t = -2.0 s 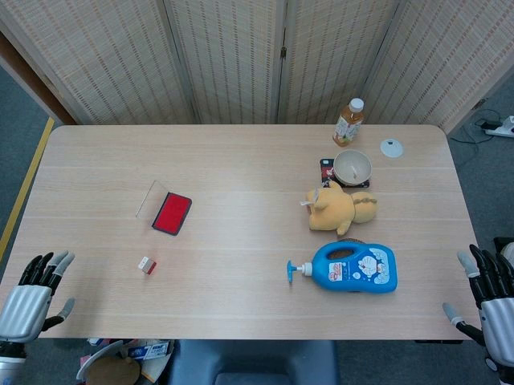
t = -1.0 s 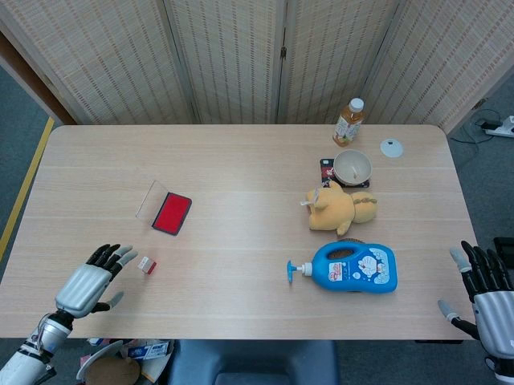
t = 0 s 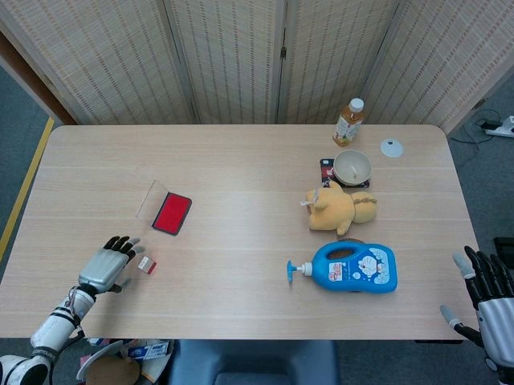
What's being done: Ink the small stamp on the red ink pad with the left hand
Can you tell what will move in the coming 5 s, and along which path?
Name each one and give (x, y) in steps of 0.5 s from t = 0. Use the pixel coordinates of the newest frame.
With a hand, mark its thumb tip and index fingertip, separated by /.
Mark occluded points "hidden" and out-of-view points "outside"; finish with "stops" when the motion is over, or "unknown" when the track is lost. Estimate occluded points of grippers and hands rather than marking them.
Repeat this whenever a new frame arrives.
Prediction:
small white and red stamp: (147, 265) (147, 265) (147, 265) (146, 267) (145, 269) (143, 272) (144, 271) (143, 271) (159, 253) (165, 235) (166, 224)
left robot hand: (129, 280)/(144, 249) (132, 279)/(147, 250) (136, 279)/(149, 252) (138, 279)/(149, 254) (137, 278)/(147, 256) (137, 278)/(145, 261) (137, 278)/(145, 261) (137, 276)/(144, 261) (154, 259)/(162, 245) (161, 240)/(169, 228) (162, 229)/(171, 217)
right robot hand: (442, 307)/(455, 255) (444, 308)/(457, 256) (445, 309)/(460, 257) (446, 309)/(460, 257) (446, 309)/(460, 257) (446, 309)/(461, 257) (447, 308)/(462, 257) (447, 306)/(463, 255) (454, 302)/(472, 248) (463, 294)/(483, 238) (470, 288)/(496, 233)

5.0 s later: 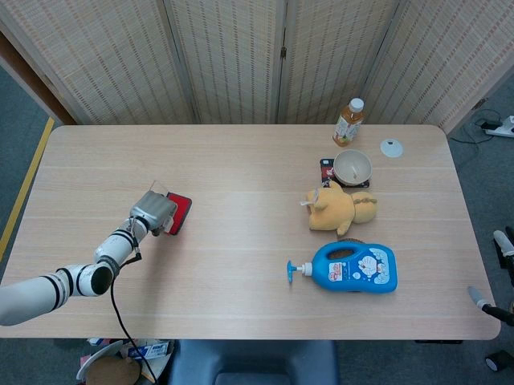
small white and red stamp: (166, 224) (169, 216) (171, 214) (168, 213) (167, 216) (169, 217) (172, 225) (161, 240) (153, 249) (155, 253) (153, 254)
left robot hand: (162, 229)/(171, 217) (165, 221)/(174, 209) (166, 220)/(175, 207) (164, 218)/(173, 205) (162, 221)/(172, 209) (164, 223)/(173, 210) (166, 230)/(177, 217) (157, 245)/(164, 232) (149, 256)/(156, 241) (150, 259)/(157, 245) (149, 261)/(155, 246)
right robot hand: (470, 288)/(496, 233) (472, 286)/(500, 230) (475, 286)/(504, 231) (474, 286)/(503, 232) (471, 288)/(498, 233) (471, 288)/(498, 233) (467, 293)/(492, 237) (456, 301)/(472, 244) (453, 303)/(468, 246) (452, 306)/(467, 250) (450, 306)/(463, 251)

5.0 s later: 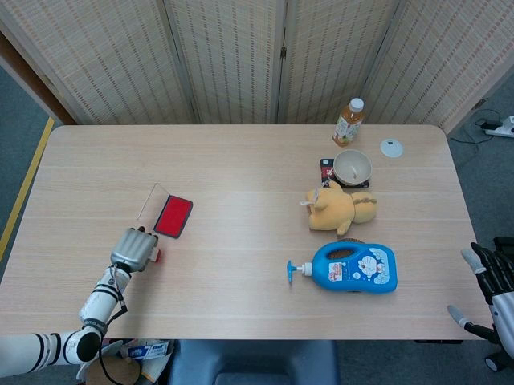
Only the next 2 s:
left robot hand: (149, 261)/(155, 246) (147, 261)/(153, 247) (146, 263)/(156, 241) (135, 263)/(147, 229) (70, 268)/(63, 226)
right robot hand: (450, 306)/(463, 251) (448, 306)/(461, 251) (448, 306)/(462, 250) (448, 308)/(462, 252) (456, 300)/(473, 245)

